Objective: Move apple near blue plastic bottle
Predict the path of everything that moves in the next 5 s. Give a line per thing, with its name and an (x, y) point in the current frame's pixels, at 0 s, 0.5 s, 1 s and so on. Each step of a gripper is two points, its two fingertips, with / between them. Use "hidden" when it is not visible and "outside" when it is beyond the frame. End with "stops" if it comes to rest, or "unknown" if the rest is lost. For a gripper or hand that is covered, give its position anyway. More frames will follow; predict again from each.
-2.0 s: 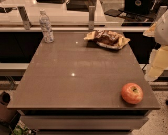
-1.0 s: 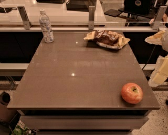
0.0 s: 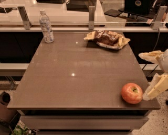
red apple: (132, 93) (132, 93) (132, 93) (131, 92) (129, 89) (125, 87) (120, 85) (119, 81) (120, 83) (120, 83) (119, 82)
robot gripper: (139, 55)/(144, 99) (134, 61)/(137, 102) (135, 66)/(138, 108) (136, 73)/(137, 109) (134, 81)/(132, 101) (133, 85)/(132, 97) (132, 90)/(131, 92) (131, 89)/(131, 92) (129, 86)/(130, 95) (133, 75)/(135, 109) (134, 69)/(135, 111)

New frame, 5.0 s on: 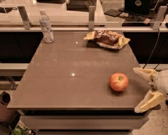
red apple: (119, 82) (120, 83) (120, 83) (119, 82) (119, 82) (118, 82) (117, 82) (117, 78) (114, 67) (108, 55) (98, 47)
robot gripper: (134, 69)/(135, 111) (131, 68)/(131, 108) (129, 67)/(128, 106) (125, 70)/(123, 99) (120, 74)/(119, 92) (119, 73)/(118, 91) (118, 73)/(117, 92) (119, 69)/(117, 88) (116, 58)/(113, 76) (109, 46)/(106, 64) (100, 39)/(95, 55)

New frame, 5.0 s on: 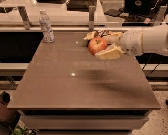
red apple: (98, 47) (82, 40) (75, 36) (71, 34) (66, 35) (63, 39) (61, 41) (58, 41) (57, 41) stops
robot gripper: (100, 39)/(95, 55) (85, 33)/(79, 47) (78, 29)/(72, 42) (74, 28)/(68, 40) (69, 30)/(64, 41) (65, 33)/(61, 43) (62, 36)/(58, 46) (60, 37)/(56, 46) (59, 37)/(54, 46) stops

